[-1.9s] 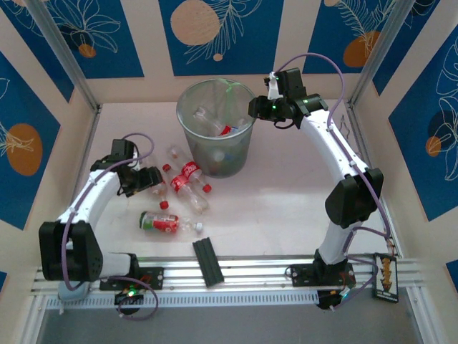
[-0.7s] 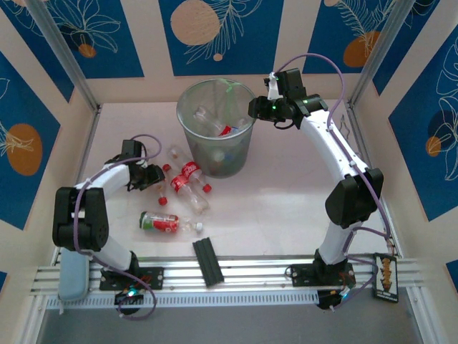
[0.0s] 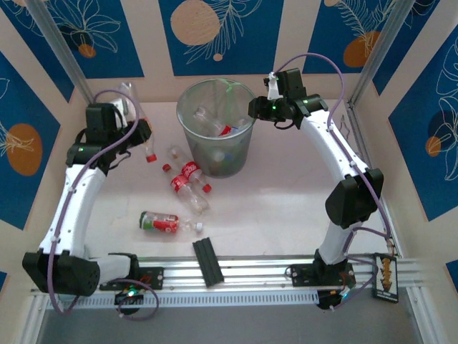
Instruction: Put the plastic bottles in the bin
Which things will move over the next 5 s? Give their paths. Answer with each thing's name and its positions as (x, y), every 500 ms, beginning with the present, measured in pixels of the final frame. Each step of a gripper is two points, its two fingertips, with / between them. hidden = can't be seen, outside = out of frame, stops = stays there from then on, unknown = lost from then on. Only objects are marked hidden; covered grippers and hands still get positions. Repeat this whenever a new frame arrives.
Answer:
clear cola bottle with red cap: (138, 120) (163, 83) (203, 82) (223, 95) (228, 110) (228, 115) (227, 119) stops
robot's left gripper: (136, 132)/(147, 128) (161, 96)/(171, 95) (203, 81)/(213, 82) (218, 103)/(226, 106) (219, 116)/(226, 120) (217, 115)/(233, 124) (225, 113)/(233, 115) (223, 113)/(233, 115) (211, 92)/(227, 96) (146, 132)/(166, 129) (138, 215)/(158, 198)
robot's right gripper: (252, 111)/(261, 112) (250, 111)/(260, 112) (248, 112)/(258, 113) (248, 112)/(258, 113) (252, 106)/(263, 108) (258, 88)/(270, 91) (251, 89)/(262, 92) (251, 90)/(262, 93) (251, 91)/(262, 94) (253, 97)/(264, 99) (254, 97)/(265, 99)

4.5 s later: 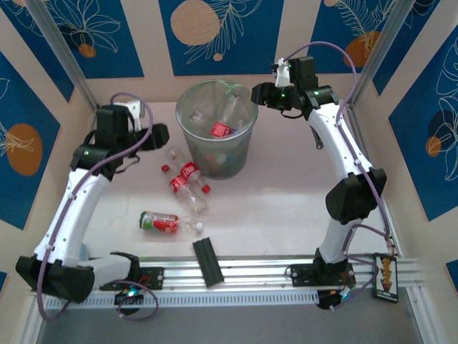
white-capped bottle with red and green label: (170, 223) (170, 223) (171, 222) (171, 222) (171, 222) (163, 211) (150, 170) (163, 103) (203, 83) (226, 100) (231, 114)
robot's left gripper: (146, 134)/(165, 131) (138, 216)/(158, 199) (150, 228)/(165, 206) (157, 226)/(168, 209) (158, 222)/(166, 210) (154, 213)/(162, 202) (129, 175)/(138, 165) (144, 92)/(156, 87) (208, 62)/(217, 62) (231, 89)/(238, 92) (234, 106)/(241, 109)
robot's right gripper: (253, 97)/(264, 99) (254, 97)/(265, 99) (254, 98)/(265, 100) (252, 101)/(263, 103) (251, 102)/(261, 104) (250, 105)/(258, 107) (250, 106)/(257, 108) (250, 107)/(256, 108) stops

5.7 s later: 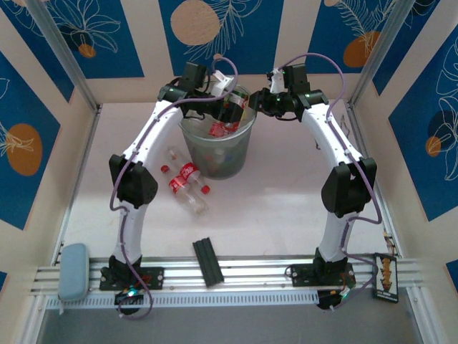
clear cola bottle with red cap: (185, 191) (185, 191) (185, 191) (185, 191) (186, 190) (186, 190) (186, 190) (186, 190) (186, 190) (185, 190) (177, 181)
robot's left gripper: (234, 111)/(245, 116) (234, 99)/(245, 104) (236, 93)/(243, 96) (238, 102)/(243, 104) (235, 97)/(244, 99) (202, 73)/(216, 75) (142, 136)/(160, 128) (161, 184)/(179, 172) (168, 201)/(183, 187) (175, 198)/(188, 183) (170, 194)/(180, 183)
robot's right gripper: (248, 105)/(253, 107) (249, 103)/(257, 107) (259, 94)/(268, 98) (253, 92)/(261, 96) (249, 97)/(257, 100) (250, 99)/(258, 102) (252, 101)/(260, 104) (249, 104)/(258, 107) stops

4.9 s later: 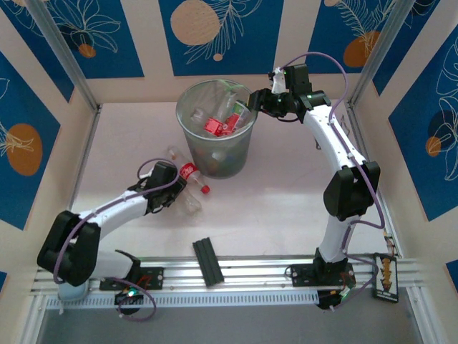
clear cola bottle with red cap: (180, 189) (167, 147) (155, 105) (182, 66) (204, 73) (210, 83) (210, 93) (210, 102) (207, 102) (205, 106) (204, 106)
robot's left gripper: (172, 195)/(181, 183) (159, 169)/(168, 162) (141, 115)/(152, 112) (175, 67)/(184, 66) (203, 65)/(210, 67) (210, 93)/(216, 96) (207, 99)/(216, 104) (206, 97)/(220, 102) (209, 88)/(222, 91) (208, 94)/(218, 97) (204, 97)/(220, 101)

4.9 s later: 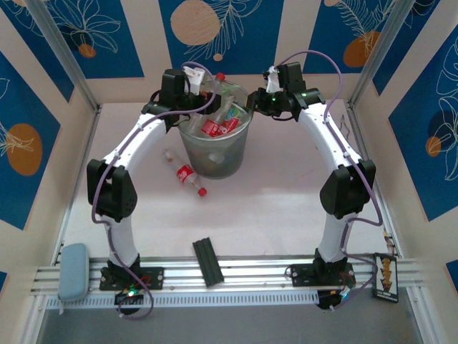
clear cola bottle with red cap: (184, 172) (186, 171) (185, 171) (185, 171) (185, 171) (184, 172) (176, 167) (153, 143) (141, 105) (174, 85) (199, 80)
robot's left gripper: (204, 95)/(220, 99) (192, 74)/(213, 80) (138, 132)/(155, 122) (164, 167)/(175, 152) (168, 172)/(177, 156) (168, 171)/(175, 159) (164, 164)/(171, 154) (136, 138)/(146, 130) (121, 82)/(134, 78) (180, 56)/(192, 57) (199, 57)/(209, 60)
robot's right gripper: (247, 105)/(251, 106) (247, 105)/(251, 106) (247, 105)/(251, 106) (247, 105)/(251, 106) (248, 104)/(252, 106) (248, 104)/(252, 106) (248, 104)/(254, 107) (250, 103)/(261, 107) (249, 95)/(262, 94) (232, 98)/(245, 95) (254, 95)/(264, 97)

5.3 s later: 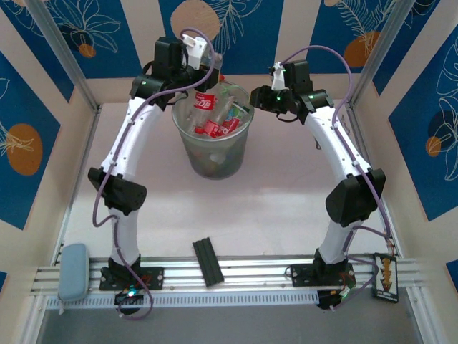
clear cola bottle with red cap: (206, 92) (212, 103) (214, 111) (216, 115) (218, 117) (219, 118) (219, 118) (219, 118) (219, 118) (219, 120) (220, 123)
robot's left gripper: (208, 70)/(217, 74) (217, 82)/(225, 86) (221, 93)/(228, 97) (220, 95)/(232, 103) (223, 95)/(239, 105) (214, 88)/(234, 100) (172, 94)/(200, 105) (127, 151)/(155, 152) (129, 162)/(154, 161) stops
robot's right gripper: (252, 99)/(260, 101) (249, 103)/(256, 105) (248, 102)/(255, 104) (248, 103)/(254, 105) (248, 103)/(254, 105) (248, 103)/(256, 105) (258, 96)/(280, 100) (273, 137)/(297, 136) (279, 146)/(302, 144) (277, 145)/(300, 142) (279, 141)/(302, 137)

